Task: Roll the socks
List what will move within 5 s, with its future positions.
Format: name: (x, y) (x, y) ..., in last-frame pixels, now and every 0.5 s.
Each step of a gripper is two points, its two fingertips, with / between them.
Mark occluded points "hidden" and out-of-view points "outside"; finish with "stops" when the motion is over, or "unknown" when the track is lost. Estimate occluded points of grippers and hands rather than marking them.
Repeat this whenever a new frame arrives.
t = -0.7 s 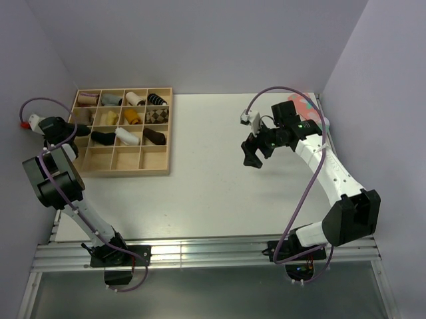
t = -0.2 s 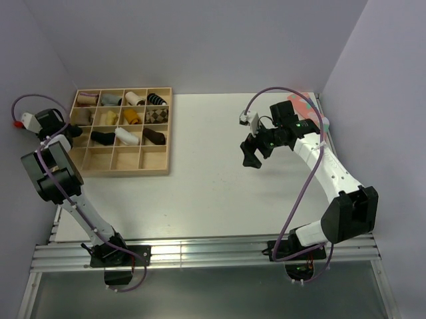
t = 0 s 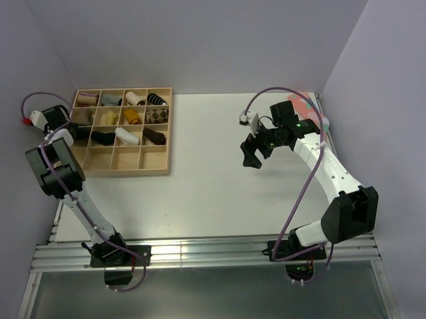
robot's left gripper: (69, 135)/(71, 129) (78, 139)/(79, 133) (78, 142)/(79, 137) (79, 143)/(79, 137) (79, 146)/(80, 137) (80, 151)/(82, 137) (80, 152)/(82, 138) (78, 151)/(80, 136) (75, 146)/(77, 131) (69, 137)/(71, 122) (91, 121)/(98, 106)
robot's right gripper: (244, 164)/(253, 147) (244, 166)/(253, 149) (246, 169)/(255, 152) (246, 171)/(256, 156) (246, 171)/(255, 156) (245, 170)/(255, 156) (244, 168)/(253, 154) (244, 167)/(252, 153) (244, 167)/(252, 153) (244, 167)/(252, 153) (247, 160)/(258, 146)

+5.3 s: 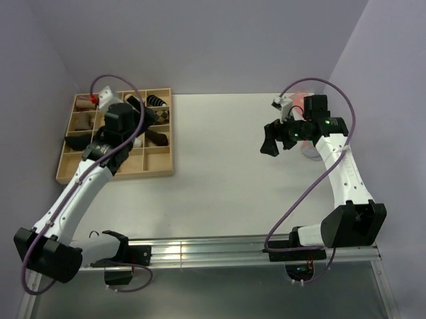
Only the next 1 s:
robot's left gripper: (135, 121)/(148, 110) (189, 147)/(206, 144) (202, 152)/(219, 151)
robot's right gripper: (261, 150)/(276, 139) (280, 148)/(298, 144) (285, 146)/(303, 141)

